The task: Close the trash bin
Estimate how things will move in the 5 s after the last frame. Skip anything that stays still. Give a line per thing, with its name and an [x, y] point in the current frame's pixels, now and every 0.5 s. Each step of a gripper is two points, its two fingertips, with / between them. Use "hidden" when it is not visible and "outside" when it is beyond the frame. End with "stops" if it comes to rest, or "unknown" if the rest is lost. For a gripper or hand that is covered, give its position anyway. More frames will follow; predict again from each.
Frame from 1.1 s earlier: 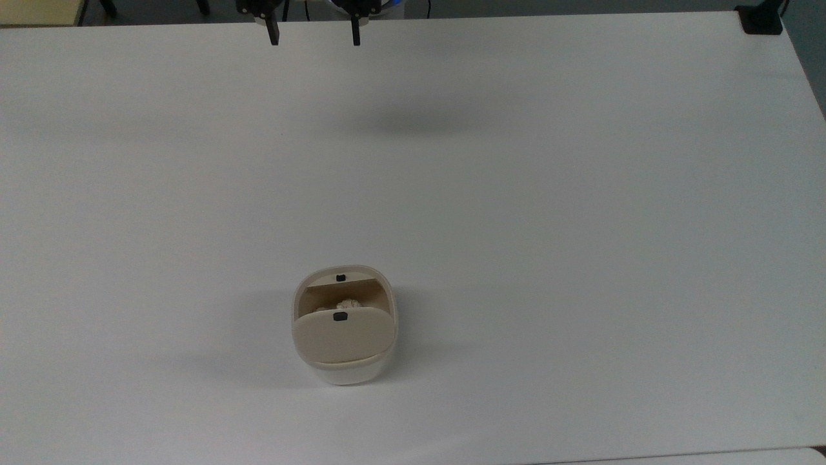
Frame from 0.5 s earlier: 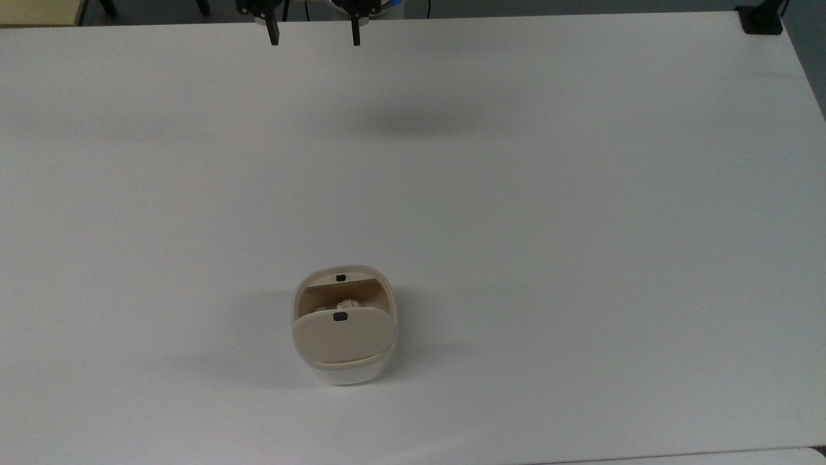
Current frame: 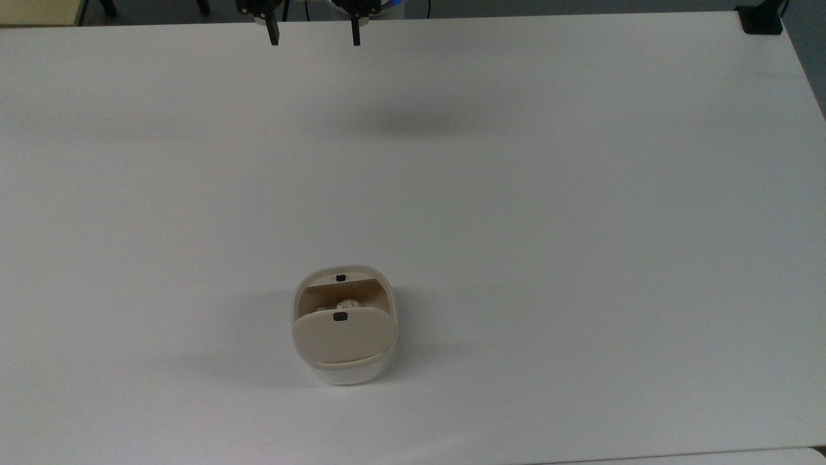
gripper: [281, 46]/[354, 46] [294, 99]/[344, 98] [328, 200]/[328, 200] [331, 274]/[332, 275] [352, 317]/[353, 317] [349, 323]/[349, 323] [325, 323]/[326, 323] [322, 300]/[322, 300] [336, 291]/[336, 292] [344, 289]/[345, 290] [329, 273]/[329, 274]

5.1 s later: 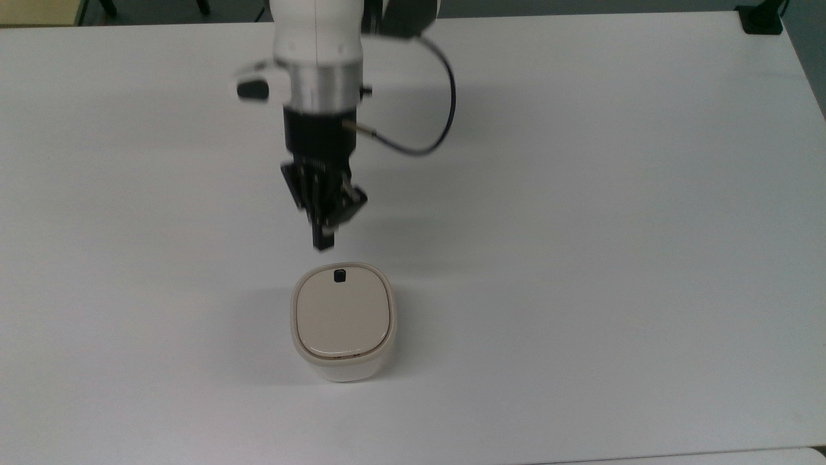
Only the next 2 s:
gripper: [324, 253]/[326, 254] [327, 74]/[366, 96] [333, 23]/[402, 34] [269, 33]/[342, 35] [275, 37]/[348, 37]

